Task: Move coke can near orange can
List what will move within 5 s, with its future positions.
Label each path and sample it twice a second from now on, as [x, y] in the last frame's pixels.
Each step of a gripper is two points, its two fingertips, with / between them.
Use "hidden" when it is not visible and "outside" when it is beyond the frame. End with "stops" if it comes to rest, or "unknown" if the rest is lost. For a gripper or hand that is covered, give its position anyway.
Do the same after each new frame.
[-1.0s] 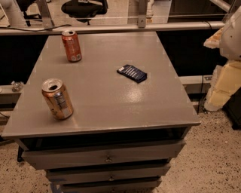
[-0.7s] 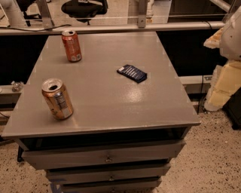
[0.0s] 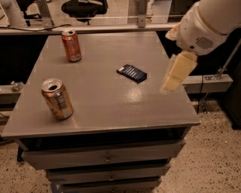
robot gripper: [163, 92]/[166, 36] [134, 81]/[145, 32] [105, 70]/[124, 29] [103, 71]/[122, 29] [92, 70]/[112, 31] [80, 67]/[100, 33] [72, 62]/[91, 34] [66, 57]/[82, 36] [67, 50]/[74, 40] [66, 50]/[74, 40] [63, 53]/[71, 41]

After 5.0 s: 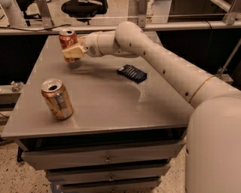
red coke can: [70, 46] [69, 56] [73, 69] [78, 78] [84, 83] [86, 87] [84, 91] [82, 89] [79, 87] stops
robot gripper: [63, 53]/[71, 41] [63, 65]/[69, 50] [68, 79]/[74, 61] [75, 90]/[79, 70] [82, 95]/[85, 74] [85, 100]/[87, 77] [82, 103]/[84, 80] [79, 102]/[82, 78] [76, 100]/[80, 77] [80, 111]/[83, 70] [85, 115]/[87, 66]

